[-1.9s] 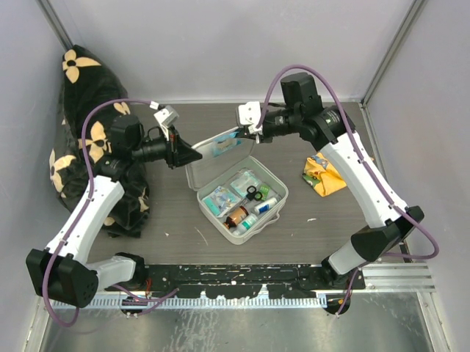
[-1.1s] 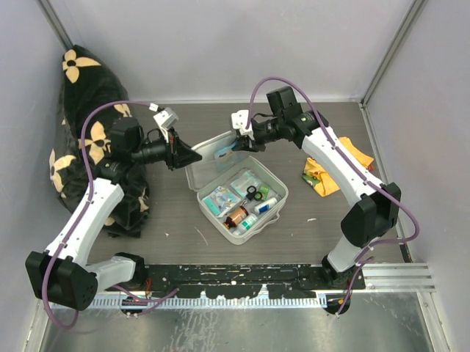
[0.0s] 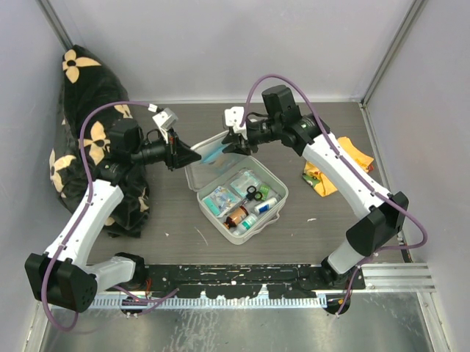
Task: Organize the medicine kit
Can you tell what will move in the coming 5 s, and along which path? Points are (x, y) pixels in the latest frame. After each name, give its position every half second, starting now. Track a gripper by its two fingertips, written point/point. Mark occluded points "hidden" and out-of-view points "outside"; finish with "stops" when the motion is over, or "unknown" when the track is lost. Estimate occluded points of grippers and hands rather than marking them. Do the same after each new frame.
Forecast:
white zippered medicine case: (236, 188) (236, 188) (236, 188) (236, 188) (236, 187) (237, 188) (240, 192) (242, 196) stops
blue plastic packet: (215, 155) (221, 154) (226, 153) (229, 151) (229, 151) (231, 155) (234, 163) (238, 171) hidden hidden hidden
robot's left gripper: (200, 154)/(201, 156) (199, 154)/(201, 156) (199, 155)/(201, 156) (199, 154)/(200, 156) (198, 153)/(199, 155) (197, 155)/(202, 161) (199, 163)/(205, 174) (200, 167)/(206, 181) (198, 176)/(203, 195) (194, 185)/(201, 207) (192, 189)/(200, 209)
robot's right gripper: (223, 151)/(222, 143) (223, 146)/(223, 146) (234, 146)/(234, 146) (237, 147)/(237, 145) (239, 151)/(242, 132) (256, 152)/(267, 132) (271, 157)/(288, 140) (272, 168)/(287, 151) (282, 182)/(296, 162) (289, 212)/(299, 192) (285, 209)/(294, 192)

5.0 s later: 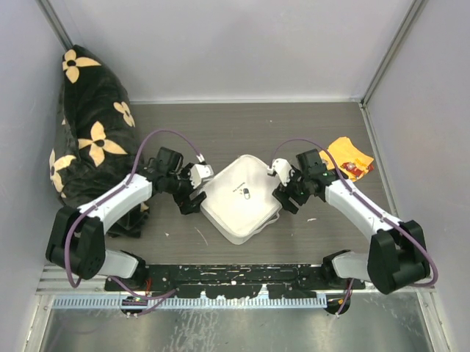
white zippered medicine case: (241, 199) (242, 184) (242, 181) (242, 180) (242, 180) (240, 179) (238, 178) (236, 178) (236, 175) stops
robot's left gripper: (193, 190)/(200, 210) (211, 211)/(213, 229) (225, 208)/(223, 233) (204, 149)/(219, 168) (209, 156)/(223, 165) (197, 180)/(209, 189) (199, 177)/(207, 198) (210, 174)/(216, 198) (220, 178)/(225, 202) (226, 188)/(230, 207) (227, 188)/(231, 206)
robot's right gripper: (284, 207)/(294, 191) (271, 162)/(283, 150) (282, 149)/(297, 137) (284, 195)/(294, 178) (275, 202)/(285, 188) (274, 168)/(286, 157) (276, 177)/(288, 165) (264, 206)/(274, 195) (265, 195)/(274, 187) (271, 188)/(279, 182) (271, 196)/(280, 189)

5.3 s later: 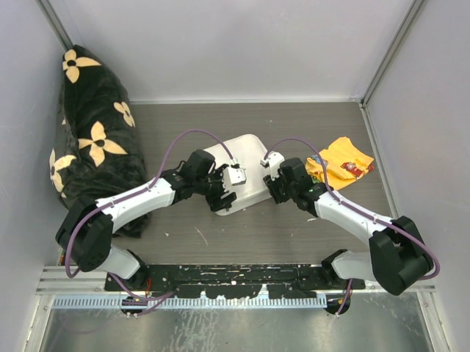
white zippered medicine case: (238, 174) (239, 175) (240, 175) (239, 176) (237, 176) (236, 174) (232, 178) (230, 181) (230, 181) (228, 182) (225, 186)
robot's left gripper: (228, 189)/(232, 206) (232, 193)/(235, 209) (233, 194)/(235, 208) (240, 188)/(243, 212) (247, 187)/(249, 202) (238, 197)/(238, 198) (228, 204)/(228, 205) (236, 198)/(234, 218) (250, 196)/(252, 215) (247, 204)/(247, 206) (232, 217)/(232, 218)
robot's right gripper: (271, 193)/(278, 188) (278, 187)/(281, 185) (278, 187)/(281, 185) (276, 189)/(279, 187) (277, 191)/(279, 189) (282, 189)/(282, 189) (277, 195)/(277, 195) (274, 198)/(275, 198) (274, 199)/(274, 199) (274, 199)/(274, 199) (271, 195)/(271, 195)

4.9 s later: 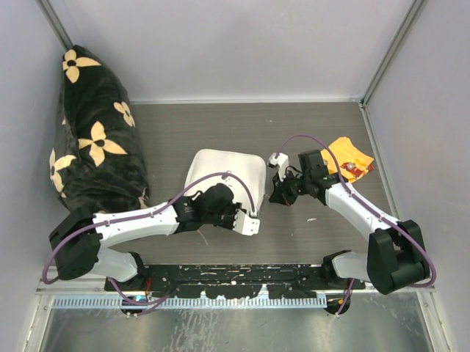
robot's left gripper: (236, 213)/(236, 214) (233, 211)/(229, 228) (253, 196)/(255, 220) (255, 204)/(256, 215) (235, 208)/(235, 211) (225, 212)/(225, 217) (238, 195)/(238, 218) (251, 187)/(252, 203) (241, 199)/(241, 200) (230, 210)/(230, 211) (222, 217)/(221, 219)
robot's right gripper: (271, 199)/(271, 199) (271, 189)/(271, 188) (271, 188)/(271, 188) (271, 188)/(271, 188) (271, 191)/(271, 191) (270, 192)/(270, 192) (270, 192)/(270, 191) (270, 191)/(270, 191) (268, 194)/(268, 194) (267, 193)/(267, 193) (270, 181)/(270, 181)

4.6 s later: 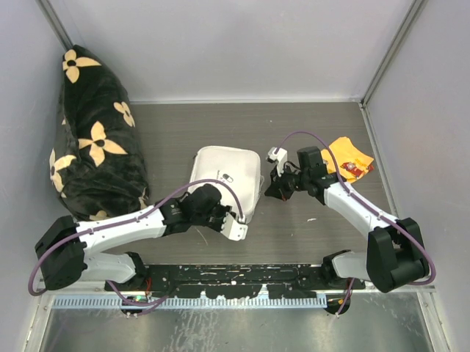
white zippered medicine case: (224, 184) (227, 185) (228, 186) (228, 183) (228, 174) (226, 174) (223, 177) (227, 176) (227, 176) (225, 178) (222, 186)
robot's left gripper: (227, 214)/(227, 215) (221, 212)/(218, 222) (239, 197)/(242, 220) (250, 193)/(256, 209) (235, 197)/(235, 198) (221, 198)/(221, 199) (219, 203)/(219, 204) (239, 182)/(241, 205) (254, 181)/(255, 197) (241, 198)/(241, 199) (234, 210)/(234, 211)
robot's right gripper: (267, 192)/(267, 192) (271, 181)/(271, 181) (270, 181)/(270, 181) (272, 181)/(272, 181) (270, 183)/(271, 183) (273, 183)/(273, 182) (272, 184)/(272, 184) (276, 182)/(276, 181) (275, 183)/(276, 183) (270, 190)/(270, 190) (270, 191)/(270, 190)

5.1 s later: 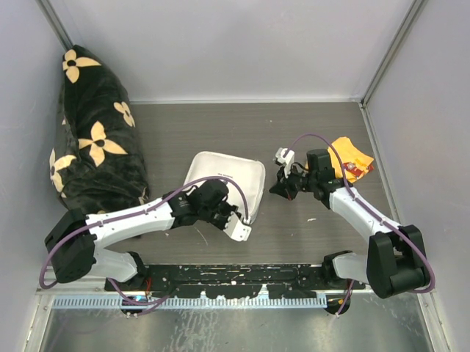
white zippered medicine case: (224, 188) (225, 189) (225, 190) (225, 185) (224, 180) (224, 181) (228, 178) (238, 173) (238, 173) (239, 169) (242, 175)
robot's left gripper: (233, 214)/(232, 215) (231, 214)/(226, 226) (249, 198)/(250, 223) (251, 208)/(251, 216) (232, 212)/(232, 213) (230, 216)/(230, 217) (238, 211)/(238, 212) (268, 190)/(274, 209) (208, 155)/(225, 174) (200, 160)/(215, 163) (206, 181)/(215, 184)
robot's right gripper: (271, 189)/(271, 189) (276, 180)/(276, 180) (275, 181)/(275, 181) (275, 181)/(275, 181) (274, 184)/(274, 184) (275, 180)/(275, 179) (275, 170)/(282, 163) (277, 174)/(292, 165) (266, 180)/(279, 176) (269, 172)/(277, 169) (270, 170)/(278, 166)

